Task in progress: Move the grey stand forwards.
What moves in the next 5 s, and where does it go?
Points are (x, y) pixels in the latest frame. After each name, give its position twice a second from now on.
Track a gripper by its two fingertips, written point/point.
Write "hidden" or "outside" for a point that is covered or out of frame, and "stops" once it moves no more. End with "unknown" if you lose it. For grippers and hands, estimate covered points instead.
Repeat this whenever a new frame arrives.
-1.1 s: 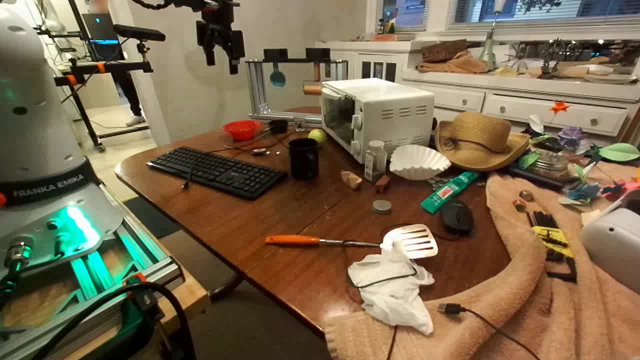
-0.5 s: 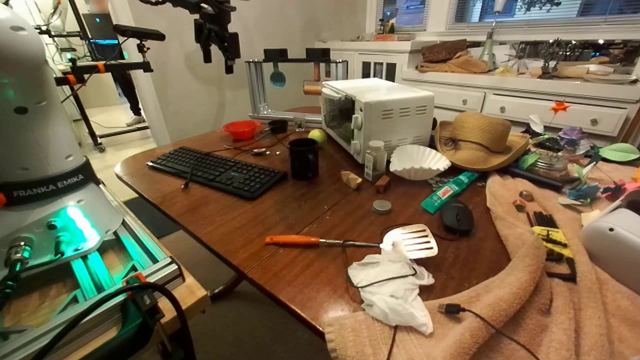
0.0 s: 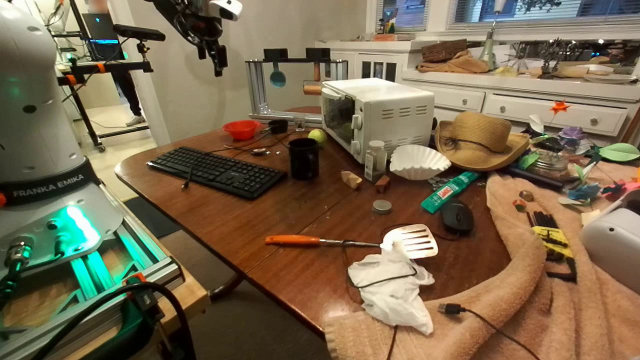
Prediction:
gripper: (219, 75)/(204, 60) (220, 64)/(209, 45) (229, 58)/(217, 38) (233, 56)/(224, 34) (247, 61)/(241, 39) (249, 67)/(246, 53) (249, 63)/(247, 56) (250, 65)/(248, 57) (254, 64)/(250, 52) (256, 64)/(254, 57) (256, 63)/(255, 60)

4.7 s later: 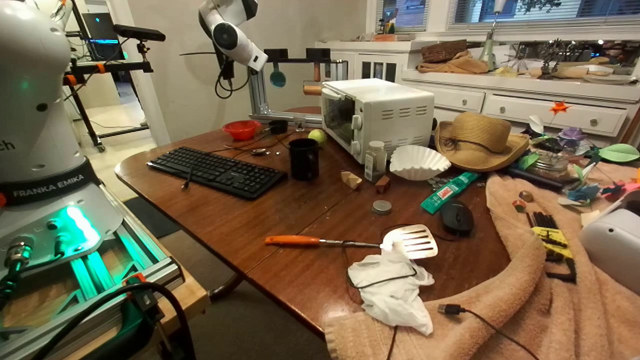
gripper: (256, 64)/(255, 60) (256, 63)/(255, 61) (254, 64)/(254, 61) (253, 64)/(252, 61) (252, 65)/(251, 62) (251, 65)/(250, 62) (249, 66)/(248, 63) (250, 66)/(249, 63) (251, 67)/(247, 57) (259, 48)/(246, 28) (250, 38)/(233, 23)

